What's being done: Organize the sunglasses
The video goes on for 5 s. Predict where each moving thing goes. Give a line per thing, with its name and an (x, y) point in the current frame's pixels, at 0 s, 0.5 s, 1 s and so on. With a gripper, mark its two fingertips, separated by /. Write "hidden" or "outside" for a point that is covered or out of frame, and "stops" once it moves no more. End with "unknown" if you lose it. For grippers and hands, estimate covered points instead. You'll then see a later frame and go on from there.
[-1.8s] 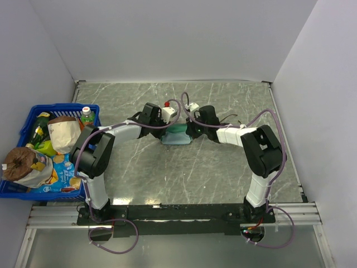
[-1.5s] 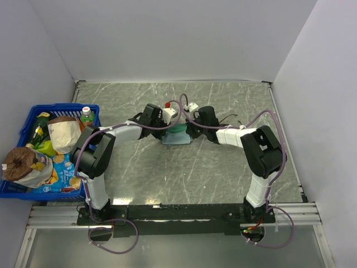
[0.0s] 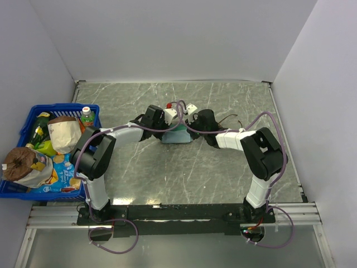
robot's left gripper: (164, 133)/(164, 133) (165, 132)/(165, 132) (165, 132)/(165, 132) (165, 132)/(165, 132) (165, 131)/(165, 131) (165, 131)/(165, 131) (164, 131)/(164, 131) (164, 131)/(164, 131) (164, 131)/(164, 131) (163, 130)/(164, 131) (159, 127)/(167, 134)

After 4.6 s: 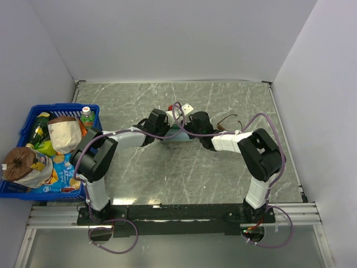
brown sunglasses: (230, 130) (230, 130) (230, 130) (230, 130) (230, 130) (229, 131) (228, 131) (226, 124) (209, 121) (195, 133) (192, 143)
robot's left gripper: (162, 130)/(164, 132) (158, 127)/(167, 135) (159, 124)/(170, 135) (150, 118)/(163, 131) (139, 124)/(152, 137) (139, 127)/(153, 140) (140, 128)/(153, 140) (140, 127)/(153, 140) (140, 118)/(153, 131) (142, 104)/(156, 118) (155, 109)/(166, 124)
robot's right gripper: (185, 129)/(187, 127) (186, 130)/(188, 128) (187, 132)/(194, 125) (217, 121)/(229, 114) (219, 136)/(227, 129) (223, 137)/(227, 133) (225, 135)/(226, 135) (222, 128)/(222, 128) (208, 127)/(209, 125) (197, 143)/(198, 142) (196, 153)/(196, 152)

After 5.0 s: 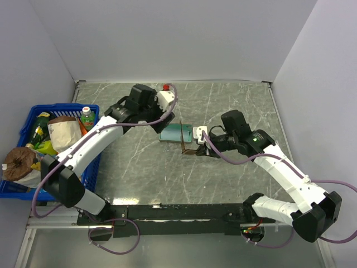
brown sunglasses: (192, 143) (192, 145) (193, 145) (193, 146) (194, 146) (194, 147) (194, 148) (194, 150) stops
robot's left gripper: (156, 109)/(167, 125) (165, 115)/(176, 132) (169, 119)/(179, 136) (171, 120)/(180, 137) (171, 121)/(180, 138) (172, 123)/(181, 141) (174, 126)/(182, 143) (175, 125)/(183, 142) (161, 111)/(173, 127) (165, 120)/(176, 135) (171, 124)/(181, 139)
robot's right gripper: (196, 154)/(196, 152) (196, 154)/(196, 153) (197, 154)/(197, 153) (197, 155)/(197, 154) (197, 155)/(197, 154) (197, 155)/(197, 154) (197, 156)/(197, 154) (197, 158)/(197, 157) (197, 162)/(197, 160) stops

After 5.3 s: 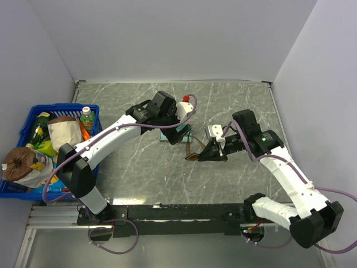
brown sunglasses: (196, 150) (196, 147) (195, 144) (195, 144) (195, 147) (194, 150) (194, 152) (193, 153) (193, 154) (192, 156) (193, 158)
robot's left gripper: (172, 124)/(182, 140) (173, 125)/(183, 141) (174, 125)/(183, 141) (174, 127)/(183, 143) (175, 128)/(183, 145) (166, 116)/(177, 133) (168, 122)/(179, 137) (173, 125)/(184, 141) (177, 131)/(186, 148) (180, 135)/(188, 152) (181, 137)/(188, 154)
robot's right gripper: (198, 158)/(198, 157) (197, 155)/(197, 153) (197, 151)/(197, 150) (197, 146)/(197, 145) (197, 146)/(197, 145) (198, 153)/(198, 151) (196, 158)/(196, 157) stops

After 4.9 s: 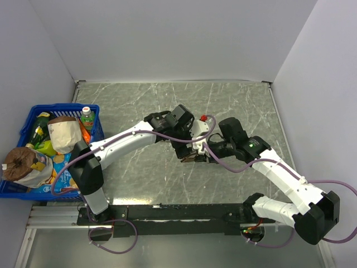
green glasses case: (176, 133) (176, 133) (176, 133) (176, 133) (177, 133) (179, 135) (184, 146) (187, 158) stops
light blue cleaning cloth: hidden hidden (176, 135) (176, 135) (176, 134) (179, 137) (183, 148) (186, 159) stops
robot's left gripper: (182, 138)/(188, 156) (157, 110)/(170, 123) (161, 107)/(169, 122) (169, 113)/(174, 125) (171, 121)/(173, 126) (173, 124)/(174, 127) (179, 137)/(180, 140) (183, 147)/(184, 150) (184, 142)/(186, 154) (178, 134)/(182, 152) (149, 116)/(159, 130)

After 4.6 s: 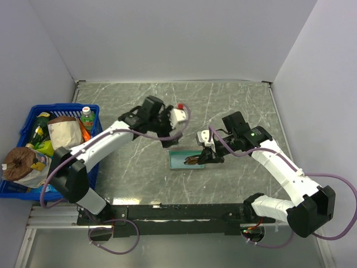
brown sunglasses: (196, 160) (189, 159) (187, 161) (188, 164) stops
robot's left gripper: (173, 126)/(178, 143) (134, 116)/(146, 129) (116, 120)/(131, 129) (116, 122)/(131, 130) (118, 123)/(132, 131) stops
robot's right gripper: (198, 162)/(198, 161) (193, 164)/(193, 162) (184, 160)/(183, 159) (189, 171)/(189, 170) (187, 167)/(187, 166) stops

